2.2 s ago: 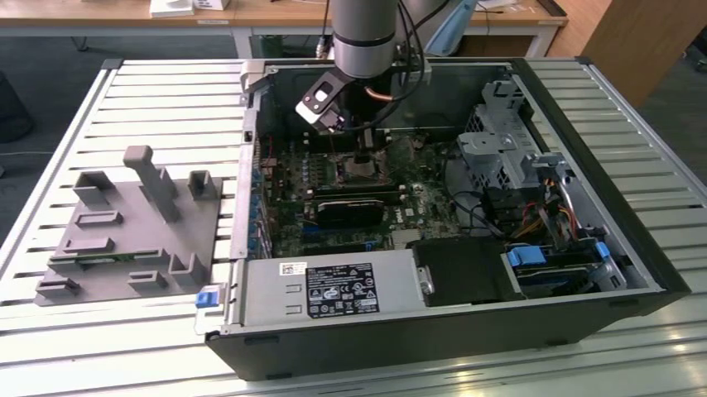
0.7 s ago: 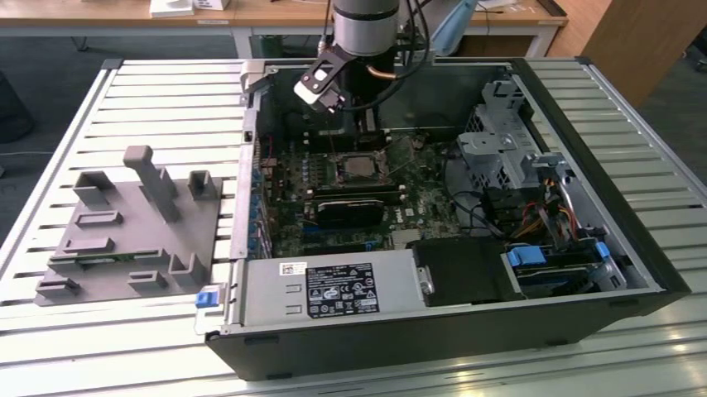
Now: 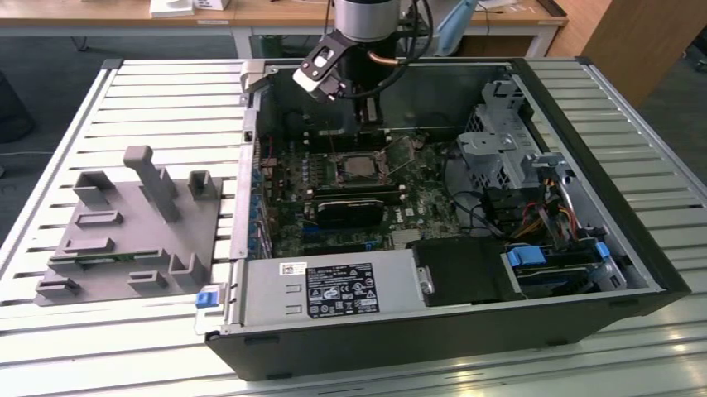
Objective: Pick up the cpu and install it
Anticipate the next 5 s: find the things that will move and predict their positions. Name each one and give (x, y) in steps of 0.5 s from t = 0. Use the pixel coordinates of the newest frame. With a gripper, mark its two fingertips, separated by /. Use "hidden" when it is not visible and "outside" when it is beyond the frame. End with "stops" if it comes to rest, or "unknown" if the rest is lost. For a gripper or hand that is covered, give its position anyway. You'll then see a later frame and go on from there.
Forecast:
gripper: (364, 149)/(364, 149) (365, 153)/(365, 152) (371, 153)/(371, 152) (373, 152)/(373, 152) (375, 152)/(375, 152) (375, 152)/(375, 152) (376, 152)/(376, 152) (378, 152)/(378, 152) (380, 152)/(380, 152) stops

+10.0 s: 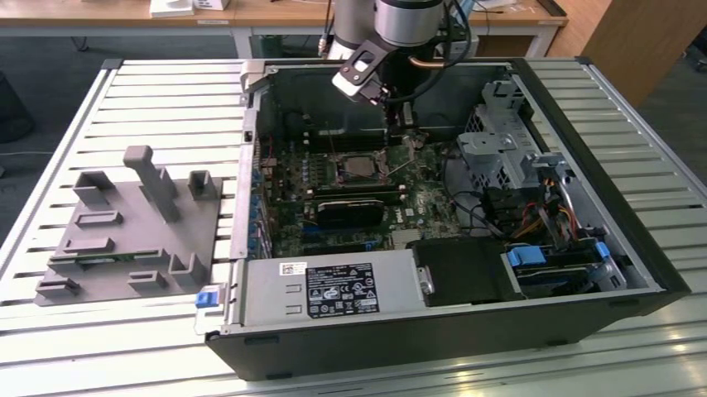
gripper: (393, 151)/(393, 151) (395, 151)/(394, 151) (398, 151)/(398, 151) (402, 150)/(402, 150) (406, 149)/(406, 149) (410, 148)/(410, 148) (414, 148)/(414, 147) (417, 148)/(417, 148) (420, 148)/(420, 148) stops

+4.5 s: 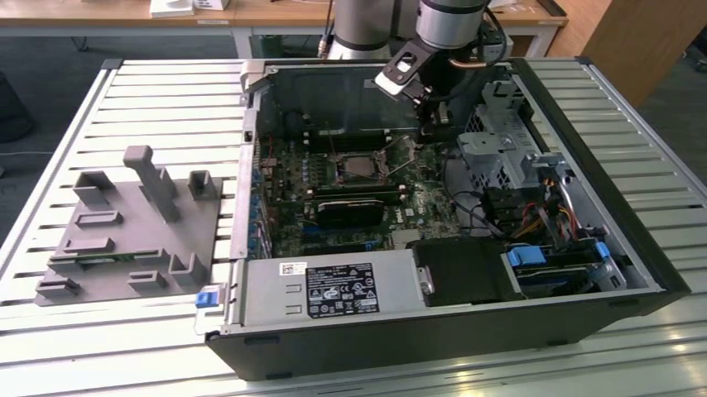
metal CPU socket load plate: (398, 156) (398, 156) (398, 156) (398, 156) (396, 155) (390, 152) (383, 151) (373, 157) (363, 163) stops
gripper: (422, 149)/(422, 148) (423, 150)/(423, 150) (422, 152)/(422, 152) (419, 152)/(418, 152) (415, 152)/(415, 152) (409, 153)/(409, 153) (400, 154)/(400, 154) (392, 155)/(391, 155) (386, 156)/(386, 156) (382, 158)/(382, 158) (379, 159)/(379, 158)

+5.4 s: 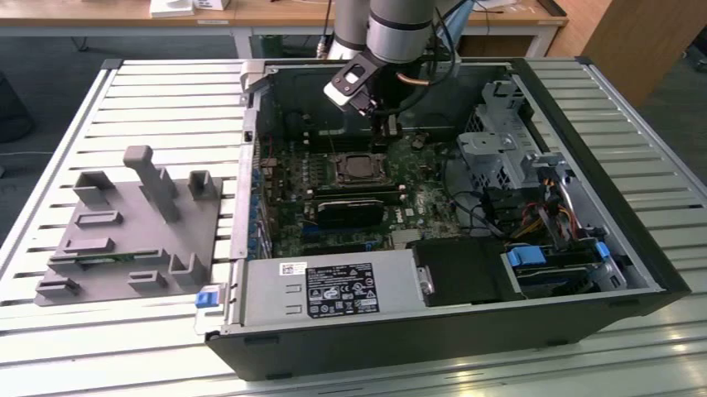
gripper: (377, 159)/(377, 159) (373, 159)/(373, 159) (368, 159)/(368, 159) (363, 160)/(363, 159) (362, 160)/(362, 160) (362, 160)/(362, 160) (363, 160)/(363, 160) (364, 155)/(363, 155) stops

